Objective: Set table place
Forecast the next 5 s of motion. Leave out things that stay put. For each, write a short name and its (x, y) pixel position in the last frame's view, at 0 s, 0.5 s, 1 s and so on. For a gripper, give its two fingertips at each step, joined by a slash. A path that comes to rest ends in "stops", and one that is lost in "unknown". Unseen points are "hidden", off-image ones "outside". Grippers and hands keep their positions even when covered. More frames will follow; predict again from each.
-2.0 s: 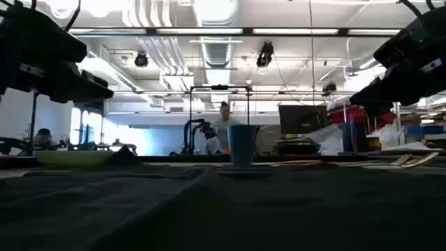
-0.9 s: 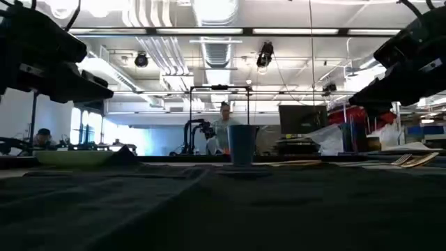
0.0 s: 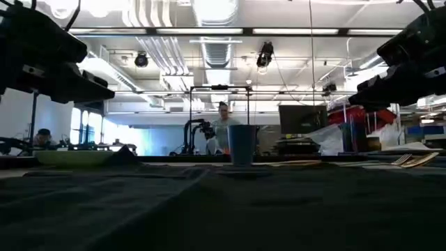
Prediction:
left gripper: (114, 95)/(107, 84) (118, 84)/(115, 81) (119, 61)/(116, 58) (112, 66)/(109, 64) (100, 14)/(97, 13) outside outside (128, 27)/(131, 25) (127, 79)/(130, 78) (119, 107)/(123, 107) (112, 135)/(115, 135)
right gripper: (357, 87)/(348, 100) (351, 90)/(347, 98) (348, 84)/(347, 93) (347, 81)/(345, 89) (353, 16)/(354, 21) outside outside outside (313, 51)/(316, 56) (311, 68)/(315, 72) (309, 85)/(313, 88)

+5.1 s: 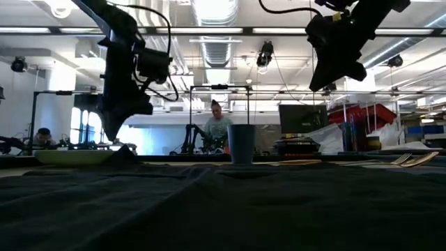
pale green plate: (75, 158) (79, 157) (97, 157) (109, 157) stops
left gripper: (110, 141)/(114, 141) (113, 155)/(117, 155) (117, 153)/(120, 153) (135, 140)/(137, 139) (148, 118)/(151, 117) (146, 116)/(150, 115) (148, 118)/(152, 117) (132, 135)/(137, 134) (110, 156)/(118, 156) (113, 162)/(124, 163) (118, 164)/(123, 164)
right gripper: (309, 88)/(313, 91) (309, 86)/(314, 90) (309, 86)/(314, 90) (310, 87)/(314, 90) (320, 103)/(325, 106) (352, 166)/(358, 168) (339, 160)/(343, 162) (326, 141)/(331, 145) (322, 131)/(328, 137) stops

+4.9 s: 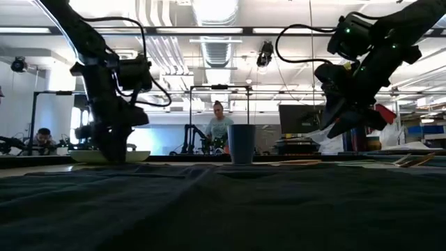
dark cloth napkin: (223, 195) (224, 195) (224, 194) (224, 194) (224, 194) (224, 193) (225, 191) (226, 188) (228, 185) (229, 180) (231, 174)
left gripper: (117, 164)/(123, 164) (121, 163)/(126, 163) (125, 158)/(130, 158) (125, 158)/(130, 158) (125, 158)/(130, 158) (125, 158)/(130, 158) (125, 151)/(130, 150) (124, 140)/(129, 138) (123, 128)/(128, 126) (123, 113)/(128, 112) (117, 95)/(123, 93)
right gripper: (321, 129)/(329, 137) (325, 133)/(333, 140) (328, 151)/(339, 156) (324, 162)/(335, 165) (325, 165)/(330, 167) (323, 159)/(328, 161) (323, 147)/(328, 150) (324, 131)/(329, 135) (325, 116)/(330, 119) (327, 103)/(332, 107) (331, 82)/(337, 85)

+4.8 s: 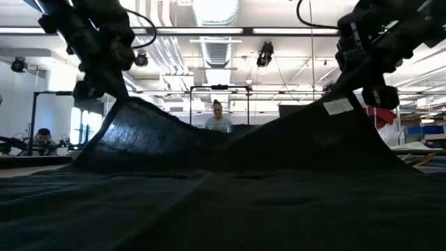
dark cloth napkin: (230, 177) (233, 169) (232, 165) (230, 159) (228, 152) (226, 146) (223, 150) (223, 162) (221, 168) (218, 175) (217, 185)
left gripper: (123, 101)/(128, 100) (109, 85)/(116, 84) (95, 75)/(102, 73) (78, 54)/(85, 52) (60, 32)/(68, 30) (40, 14)/(49, 11) (0, 7)/(3, 3) (0, 24)/(0, 21) (0, 37)/(0, 32) (0, 49)/(0, 43) (0, 59)/(0, 52)
right gripper: (328, 93)/(334, 97) (336, 65)/(342, 68) (345, 53)/(351, 55) (354, 36)/(362, 39) (365, 20)/(374, 23) (383, 10)/(392, 14) (418, 0)/(429, 1) (445, 3)/(445, 8) outside outside outside

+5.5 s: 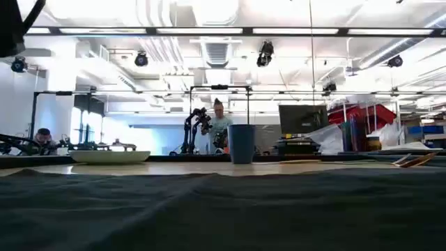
dark cloth napkin: (223, 209) (223, 209) (223, 209) (223, 209) (223, 209) (223, 209) (219, 209) (207, 205) (174, 194) stops
left gripper: outside outside outside (139, 147)/(180, 142) (174, 140)/(208, 136) (208, 134)/(237, 129) (191, 153)/(209, 151) (140, 181)/(148, 181) (88, 173)/(96, 173) (89, 115)/(115, 113) (45, 139)/(65, 136)
right gripper: outside outside outside (330, 91)/(336, 97) (357, 107)/(365, 114) (384, 123)/(393, 131) (398, 131)/(407, 138) (402, 133)/(412, 140) (406, 137)/(417, 143) (321, 109)/(328, 114) (294, 142)/(302, 145)

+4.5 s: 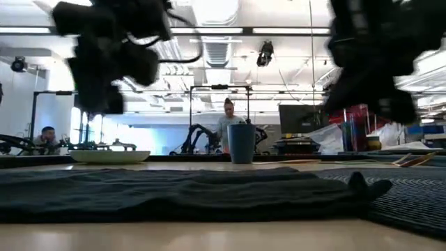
dark cloth napkin: (173, 194) (172, 194) (171, 194) (150, 187) (157, 183) (162, 181) (160, 181) (142, 180) (118, 177) (118, 178) (117, 181)
flat white piece: hidden hidden hidden hidden hidden hidden hidden hidden (24, 216) (24, 216) (33, 223)
left gripper: (89, 115)/(115, 113) (45, 139)/(65, 136) (0, 164)/(15, 159) (31, 187)/(49, 183) (151, 138)/(162, 135) (222, 124)/(228, 122) (217, 152)/(224, 150) (192, 158)/(198, 157) (151, 146)/(156, 145) (121, 142)/(127, 141) (94, 154)/(107, 155)
right gripper: (321, 109)/(328, 114) (294, 142)/(302, 145) (267, 174)/(277, 176) (253, 167)/(261, 169) (275, 132)/(281, 135) (296, 114)/(301, 119) (307, 117)/(312, 122) (307, 112)/(312, 117) (293, 108)/(298, 113) (259, 120)/(264, 125) (232, 146)/(238, 150)

